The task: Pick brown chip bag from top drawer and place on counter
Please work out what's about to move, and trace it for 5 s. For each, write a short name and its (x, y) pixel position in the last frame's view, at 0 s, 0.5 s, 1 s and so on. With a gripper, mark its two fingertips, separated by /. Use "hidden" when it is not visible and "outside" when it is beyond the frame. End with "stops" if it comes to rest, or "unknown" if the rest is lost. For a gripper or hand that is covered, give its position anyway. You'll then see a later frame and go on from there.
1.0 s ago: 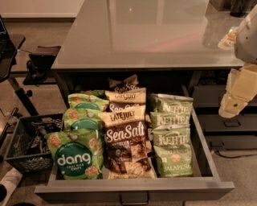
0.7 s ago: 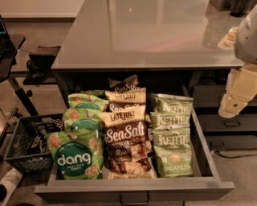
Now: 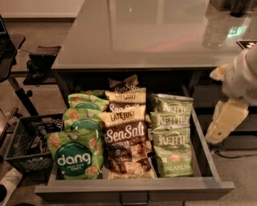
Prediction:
robot gripper: (210, 140)/(212, 76) (191, 146)/(197, 83) (172, 152)/(182, 90) (155, 154)/(169, 95) (145, 152)/(160, 94) (135, 150)/(151, 94) (126, 147)/(141, 96) (126, 146)/(140, 100) (126, 143)/(138, 104) (127, 143)/(135, 106) (126, 146)/(134, 108)

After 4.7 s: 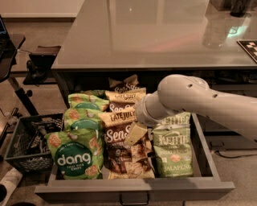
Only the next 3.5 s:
brown Late July chip bag: (126, 144) (126, 144) (126, 145) (125, 145) (125, 143) (129, 137) (136, 127) (149, 111)
robot gripper: (126, 144)/(135, 107) (125, 147)/(133, 109) (124, 144)/(131, 113) (123, 140)/(128, 121) (124, 136)/(128, 124) (128, 130)/(131, 121) (136, 124)/(139, 117) (150, 108)/(154, 102)

